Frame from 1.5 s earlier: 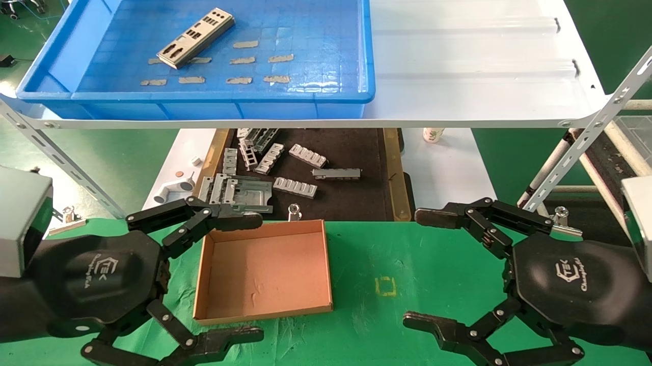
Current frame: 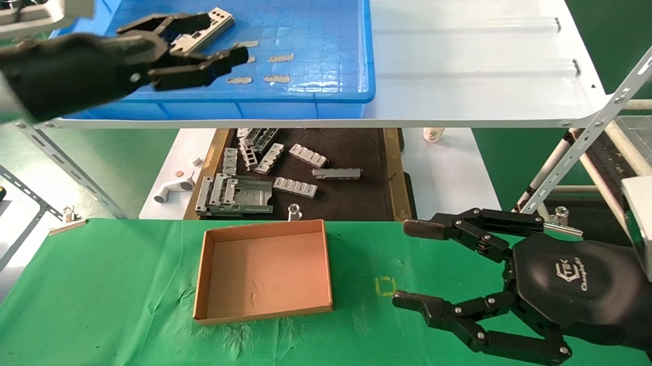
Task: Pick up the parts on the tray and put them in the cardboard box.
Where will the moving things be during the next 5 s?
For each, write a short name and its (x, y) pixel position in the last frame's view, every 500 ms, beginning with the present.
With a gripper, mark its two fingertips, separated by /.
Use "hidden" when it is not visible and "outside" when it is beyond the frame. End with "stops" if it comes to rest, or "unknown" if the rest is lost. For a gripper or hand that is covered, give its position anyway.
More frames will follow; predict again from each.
metal I/O shield plate: (195, 37) (195, 37) (195, 37) (195, 37) (195, 37) (196, 36) (194, 21) (215, 14) (278, 95) (288, 237) (272, 279)
left gripper: (210, 20)/(248, 54) (191, 23)/(233, 50) (172, 25)/(218, 45) (164, 28)/(208, 43) (174, 30)/(203, 39) (179, 33)/(201, 39) (178, 18)/(201, 26) (200, 10)/(219, 21) (258, 81)/(266, 110) (276, 217)/(279, 251) (266, 264)/(270, 290)
right gripper: (403, 228)/(393, 299) (399, 239)/(392, 284) (395, 250)/(392, 269) (393, 254)/(391, 263) stops

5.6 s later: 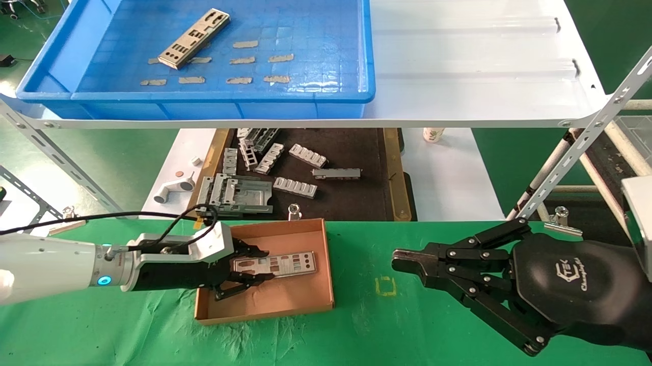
left gripper: (269, 253)/(274, 276) (266, 244)/(273, 275) (268, 228)/(276, 271) (270, 211)/(278, 267) (266, 201)/(277, 267) (263, 201)/(274, 283) (262, 215)/(266, 321) (262, 223)/(262, 342) (262, 222)/(262, 339) (262, 220)/(263, 335) (262, 220)/(263, 333)
right gripper: (393, 254)/(391, 263) (393, 254)/(391, 263) (393, 252)/(391, 266) (395, 247)/(391, 273) (403, 231)/(395, 295) (410, 221)/(399, 310) (414, 218)/(402, 316) stops

